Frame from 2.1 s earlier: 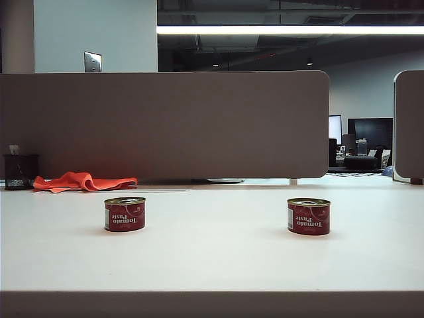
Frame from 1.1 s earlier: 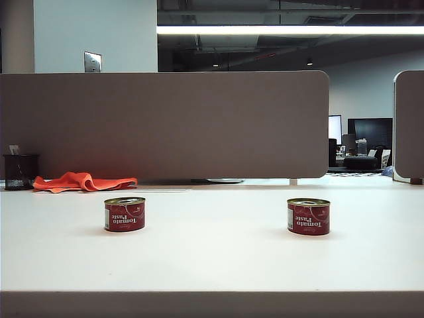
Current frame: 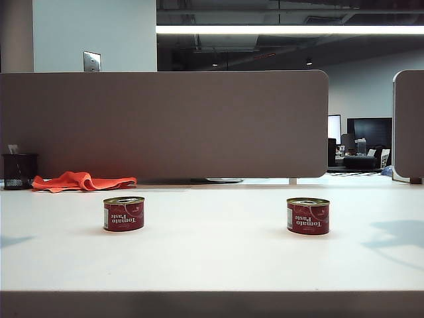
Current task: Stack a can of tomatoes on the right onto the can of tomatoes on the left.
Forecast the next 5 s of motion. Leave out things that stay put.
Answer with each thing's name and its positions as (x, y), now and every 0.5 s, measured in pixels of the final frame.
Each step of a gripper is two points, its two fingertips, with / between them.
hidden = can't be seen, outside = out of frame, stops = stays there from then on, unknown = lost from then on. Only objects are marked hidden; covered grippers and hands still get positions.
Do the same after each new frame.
red tomato paste can: (309, 217) (309, 217) (309, 217) (309, 217) (310, 216) (313, 216) (234, 137) (157, 127) (138, 154) (125, 176) (122, 185)
robot's right gripper: outside (308, 113)/(354, 113) (290, 163)/(337, 166) (282, 200)/(330, 202) (288, 214)/(337, 213) (294, 213)/(328, 213) (256, 148)/(286, 150) (133, 123)/(166, 123) (110, 166)/(145, 160) (105, 172)/(139, 166) (101, 187)/(137, 180)

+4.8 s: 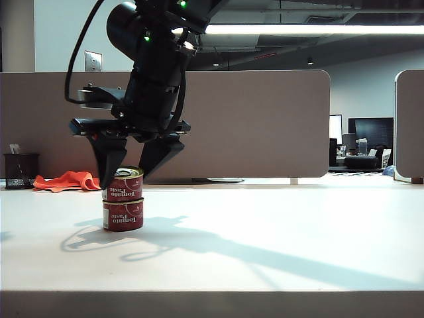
robot's right gripper: (103, 187)/(138, 180) (96, 179)/(141, 172) (186, 8)/(187, 8) outside outside outside outside outside outside outside outside

